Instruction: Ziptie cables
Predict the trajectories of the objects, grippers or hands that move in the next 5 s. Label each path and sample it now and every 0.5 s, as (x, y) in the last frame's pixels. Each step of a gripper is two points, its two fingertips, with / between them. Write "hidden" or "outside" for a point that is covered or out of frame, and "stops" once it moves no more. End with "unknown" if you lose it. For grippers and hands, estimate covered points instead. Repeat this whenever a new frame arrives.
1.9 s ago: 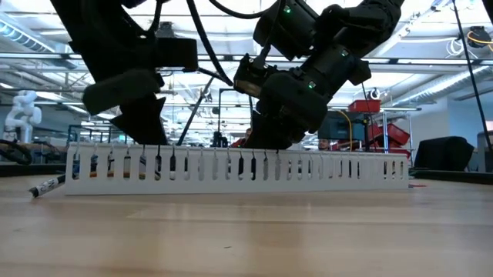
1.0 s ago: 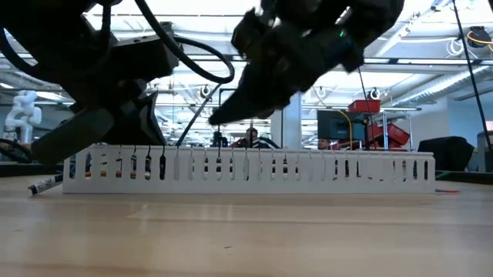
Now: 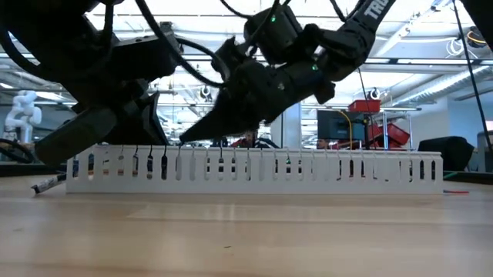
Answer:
black zip tie: (253, 146) (257, 153) (266, 146) (251, 150) (251, 150) (250, 151) (252, 152) (260, 149) (256, 149) (251, 149) (252, 150)
robot's right gripper: (183, 135)/(183, 135) (173, 158)/(173, 158) (208, 148)/(208, 148) (191, 121)/(191, 121) (180, 122)/(180, 122) (173, 142)/(173, 142) (190, 161)/(190, 161) (194, 162)/(194, 162) (216, 119)/(216, 119) (178, 131)/(176, 129) (179, 141)/(179, 141)

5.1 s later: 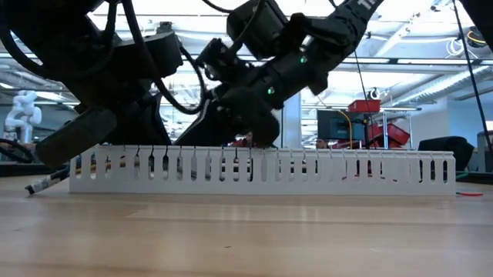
white slotted cable duct: (262, 171) (262, 171) (261, 171) (257, 171) (257, 171) (258, 171) (272, 172) (276, 172) (279, 172) (282, 172) (283, 172)
multicolored cable bundle: (245, 172) (245, 172) (245, 172) (244, 170) (240, 170) (241, 170) (258, 171) (261, 172) (264, 171) stops
black zip tie: (180, 150) (180, 151) (184, 149) (183, 147) (183, 145) (184, 144) (188, 147) (187, 150) (189, 149) (192, 146) (191, 151)
robot's right gripper: (176, 148)/(176, 148) (178, 162)/(178, 162) (191, 174)/(191, 174) (218, 136)/(218, 136) (299, 127)/(299, 127) (226, 78)/(226, 78) (186, 132)/(186, 132) (191, 140)/(191, 140) (183, 146)/(183, 146) (185, 133)/(185, 133) (191, 142)/(191, 142)

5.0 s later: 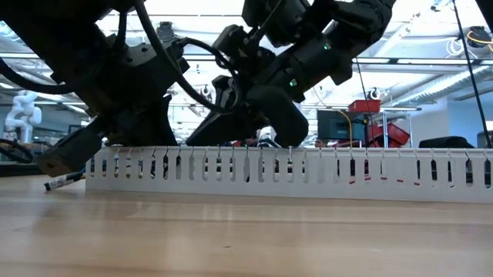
white slotted cable duct: (283, 172) (286, 172) (289, 172) (289, 172) (286, 172) (284, 172) (286, 171) (290, 170) (293, 170) (296, 171) (298, 171)
multicolored cable bundle: (267, 172) (271, 173) (276, 174) (276, 174) (273, 173) (270, 171) (272, 170) (278, 168) (280, 168) stops
black zip tie: (191, 151) (194, 152) (196, 153) (197, 153) (196, 151) (196, 150) (198, 150) (201, 149) (201, 151) (200, 153) (198, 155)
black zip tie: (250, 150) (257, 152) (264, 155) (266, 154) (263, 153) (261, 151) (262, 150) (265, 149) (271, 148) (277, 148) (284, 148)
robot's left gripper: (170, 180)/(169, 182) (169, 182)/(168, 183) (174, 182)/(173, 184) (174, 182)/(173, 184) (173, 183)/(172, 184) (175, 182)/(173, 184) (175, 182)/(174, 184) (198, 146)/(198, 147) (199, 156)/(198, 157) (199, 160)/(198, 161) (202, 160)/(200, 163)
robot's right gripper: (191, 142)/(191, 142) (193, 142)/(193, 142) (193, 168)/(193, 168) (209, 174)/(209, 174) (196, 128)/(196, 128) (185, 139)/(185, 139) (202, 160)/(202, 160) (211, 163)/(211, 163) (214, 167)/(214, 167) (218, 169)/(217, 169) (211, 132)/(212, 126)

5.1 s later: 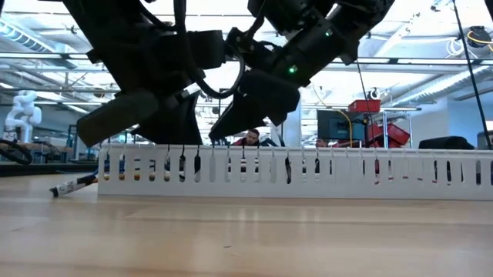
black zip tie: (198, 155) (195, 160) (193, 164) (193, 164) (192, 164) (190, 165) (188, 165) (190, 165) (193, 165) stops
black zip tie: (285, 148) (291, 148) (295, 147) (295, 147) (295, 146) (295, 139) (295, 133) (299, 139) (303, 145) (309, 146) (311, 144)
robot's left gripper: (202, 160)/(200, 163) (209, 158)/(206, 162) (210, 113)/(206, 126) (176, 74)/(182, 82) (263, 111)/(274, 114) (288, 147)/(301, 153) (296, 148)/(300, 152) (288, 147)/(294, 152) (292, 149)/(294, 150) (300, 149)/(303, 151) (306, 145)/(310, 146)
robot's right gripper: (212, 133)/(213, 128) (218, 132)/(220, 128) (224, 117)/(227, 110) (305, 79)/(302, 74) (319, 79)/(316, 79) (320, 81)/(317, 81) (325, 91)/(322, 91) stops

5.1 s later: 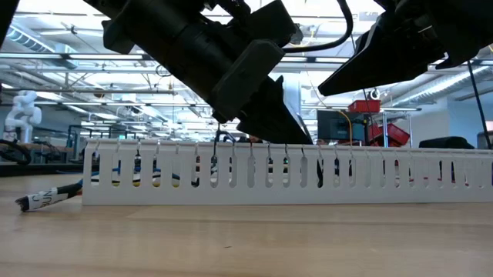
white slotted cable duct: (307, 174) (310, 174) (307, 173) (304, 173) (298, 168) (289, 161) (296, 172) (293, 172) (291, 172) stops
multicolored cable bundle: (284, 172) (291, 175) (289, 174) (288, 173) (280, 163) (272, 151) (286, 171) (281, 171) (276, 171) (273, 171) (271, 171)
black zip tie: (195, 167) (195, 167) (193, 166) (191, 166) (183, 157) (175, 145) (193, 164) (190, 165) (186, 165) stops
black zip tie: (311, 144) (312, 148) (311, 146) (309, 144) (305, 139) (297, 132) (296, 138) (291, 141) (287, 143) (288, 147) (293, 152)
robot's left gripper: (307, 146)/(309, 147) (305, 187)/(306, 188) (314, 149)/(316, 150) (310, 155)/(311, 156) (285, 184)/(285, 184) (279, 188)/(279, 188) (282, 159)/(282, 159) (277, 177)/(277, 177) (275, 178)/(275, 178) (274, 179)/(274, 180) (274, 183)/(274, 183)
robot's right gripper: (323, 89)/(321, 89) (323, 90)/(321, 89) (324, 90)/(321, 89) (323, 88)/(320, 89) (291, 138)/(290, 138) (294, 152)/(294, 152) (294, 136)/(294, 136) (288, 129)/(288, 129) (287, 134)/(287, 134) (276, 156)/(276, 156) (284, 171)/(284, 171)

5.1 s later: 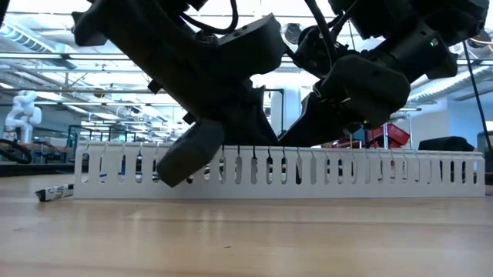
white slotted cable duct: (287, 172) (288, 173) (289, 173) (291, 173) (291, 173) (294, 173) (294, 173) (298, 173) (300, 161) (293, 165) (287, 171)
multicolored cable bundle: (271, 172) (273, 171) (274, 171) (275, 171) (276, 171) (279, 171) (280, 176) (282, 173) (287, 159) (281, 163) (276, 169)
black zip tie: (183, 165) (184, 165) (185, 165) (186, 165) (186, 165) (188, 165) (188, 167) (192, 166) (202, 151) (198, 158) (193, 165)
black zip tie: (293, 153) (292, 146) (293, 146) (297, 154) (295, 151) (297, 153) (301, 159) (307, 160) (311, 152) (303, 154) (297, 158)
robot's left gripper: (274, 191)/(274, 191) (269, 200)/(269, 200) (269, 202)/(269, 203) (271, 201)/(271, 202) (272, 202)/(271, 202) (274, 201)/(273, 202) (274, 201)/(274, 202) (284, 166)/(283, 168) (303, 117)/(304, 123) (262, 148)/(263, 164) (230, 40)/(236, 48)
robot's right gripper: (284, 173)/(284, 173) (284, 148)/(284, 148) (297, 111)/(297, 111) (288, 149)/(288, 149) (295, 160)/(295, 160) (301, 125)/(301, 125) (283, 169)/(283, 169) (301, 174)/(301, 174) (301, 111)/(298, 109) (321, 128)/(318, 125) (377, 134)/(374, 130)

